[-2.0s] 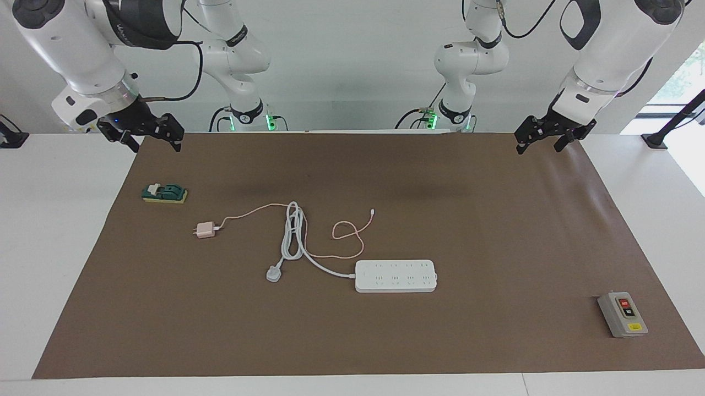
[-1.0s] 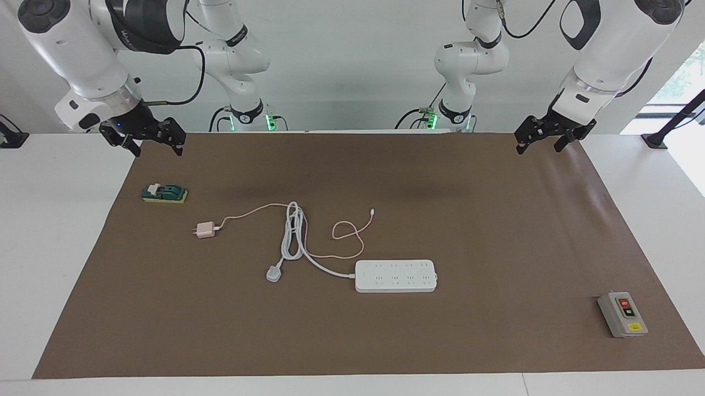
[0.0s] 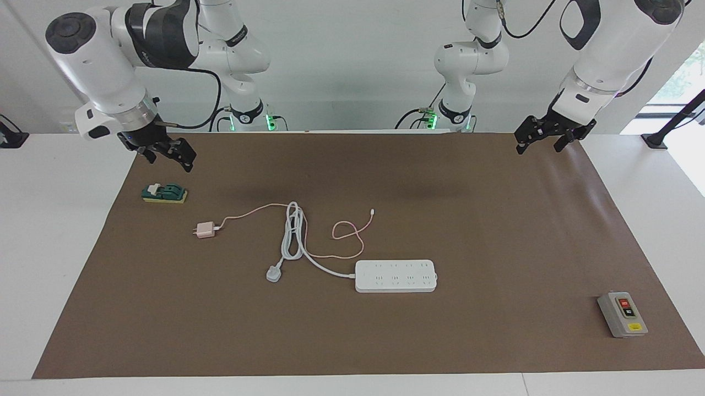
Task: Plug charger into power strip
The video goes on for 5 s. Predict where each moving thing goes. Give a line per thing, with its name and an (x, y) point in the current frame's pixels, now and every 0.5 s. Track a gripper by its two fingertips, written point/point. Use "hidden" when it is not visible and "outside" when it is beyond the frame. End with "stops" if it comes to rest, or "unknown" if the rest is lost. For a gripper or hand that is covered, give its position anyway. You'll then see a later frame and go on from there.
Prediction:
pink charger with cable: (205, 230) (205, 230) (205, 230) (205, 230) (205, 230) (205, 230) (205, 230) (205, 229) (210, 227) (222, 224) (256, 216)
robot's left gripper: (521, 150)/(556, 148) (520, 150)/(555, 148) (486, 153)/(519, 157) (442, 156)/(465, 169) (416, 153)/(427, 171) (389, 165)/(390, 185) (372, 181)/(371, 201) (368, 185)/(365, 204) (353, 185)/(350, 203) stops
robot's right gripper: (161, 162)/(192, 173) (178, 175)/(189, 197) (183, 180)/(192, 203) (182, 183)/(183, 208) (186, 192)/(185, 218) (193, 205)/(195, 228) (198, 211)/(200, 234) (201, 215)/(203, 237) (204, 222)/(205, 234) (216, 221)/(219, 233) (256, 210)/(258, 224)

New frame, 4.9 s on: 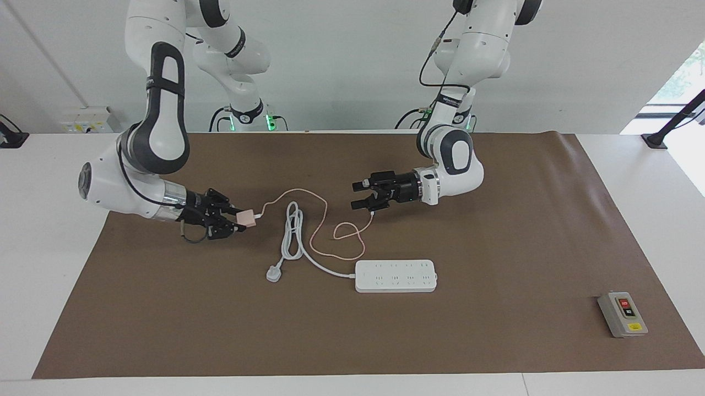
pink charger with cable: (246, 219) (294, 205) (329, 205) (345, 207) (350, 207) (357, 206) (357, 207) (357, 208) (360, 211) (362, 212) (368, 216)
robot's left gripper: (355, 189)/(353, 206) (357, 189)/(354, 206) (357, 190)/(355, 208) (357, 192)/(356, 209) (356, 192)/(355, 210) (356, 194)/(356, 211) (351, 200)/(352, 209) (351, 202)/(351, 208) (354, 204)/(355, 210) stops
robot's right gripper: (242, 215)/(244, 228) (290, 201)/(292, 216) (324, 201)/(326, 216) (342, 202)/(343, 216) (345, 203)/(346, 216) (352, 201)/(353, 215) (351, 202)/(352, 216) (351, 202)/(352, 216) (348, 195)/(350, 221) (340, 196)/(340, 224) (304, 185)/(311, 209)

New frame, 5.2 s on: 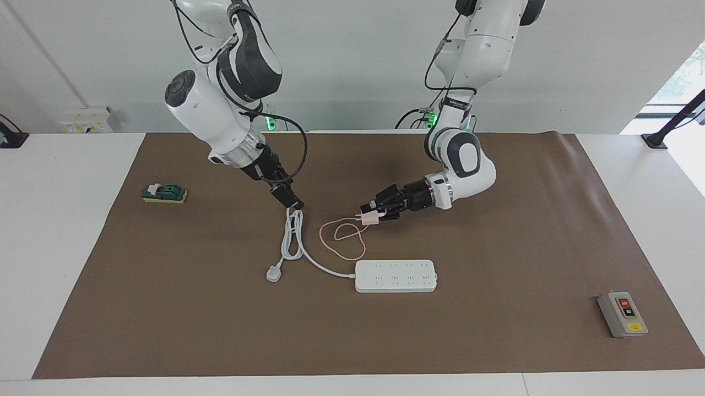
pink charger with cable: (370, 218) (395, 227) (412, 229) (442, 219) (462, 213) (483, 210) (488, 208) (490, 209) (486, 210) (480, 215) (466, 237)
robot's left gripper: (363, 211)/(364, 216) (389, 221)/(390, 226) (411, 222)/(415, 226) (441, 213)/(447, 215) (458, 207)/(466, 209) (472, 207)/(481, 206) (475, 205)/(484, 203) (479, 210)/(486, 206) (475, 211)/(480, 205) (466, 219)/(467, 210) (464, 240)/(463, 230)
robot's right gripper: (290, 184)/(301, 206) (253, 174)/(277, 188) (217, 156)/(247, 164) (205, 135)/(239, 141) (200, 131)/(235, 137) (191, 143)/(227, 149) (187, 143)/(223, 149) (182, 141)/(218, 148) (178, 141)/(215, 148) stops

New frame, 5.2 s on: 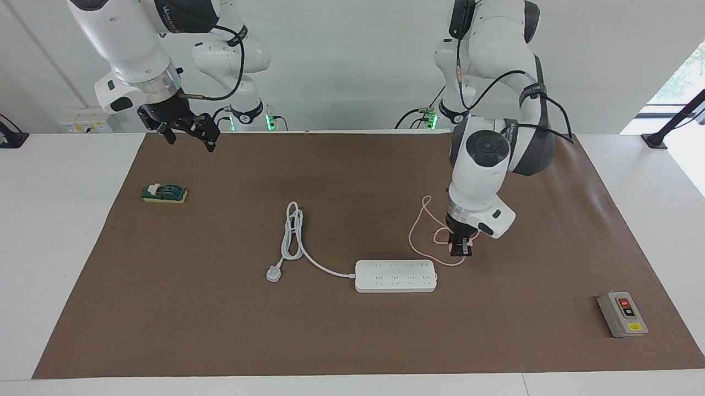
pink charger with cable: (459, 246) (446, 258) (432, 256) (428, 259) stops
robot's left gripper: (456, 251)/(454, 241) (441, 268)/(438, 257) (428, 264)/(425, 254) (422, 270)/(420, 260) stops

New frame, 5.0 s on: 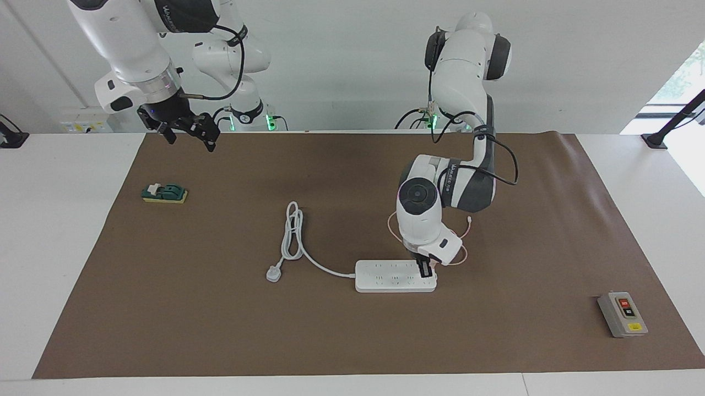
robot's left gripper: (424, 269)/(421, 258) (423, 267)/(421, 257) (422, 268)/(420, 258) (422, 268)/(420, 258) (421, 269)/(419, 259) (420, 273)/(419, 253) (452, 263)/(446, 232) (471, 240)/(476, 210) (502, 207)/(522, 184) (532, 156)/(561, 146) (532, 147)/(563, 139)

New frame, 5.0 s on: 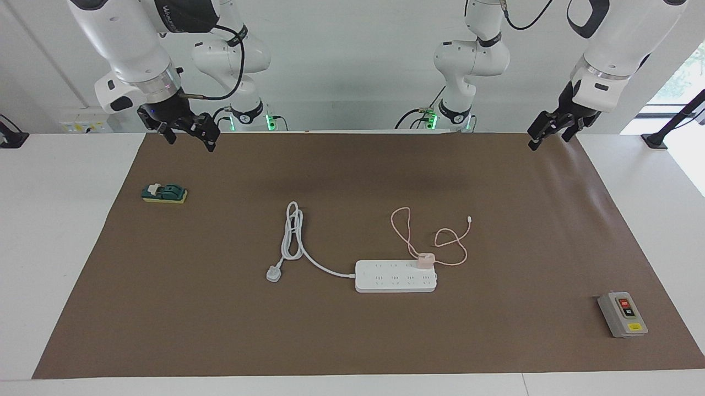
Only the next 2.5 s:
robot's left gripper: (533, 147)/(564, 139) (537, 146)/(570, 140) (535, 146)/(568, 140) (524, 146)/(558, 143) (518, 145)/(553, 143) (516, 143)/(550, 141)

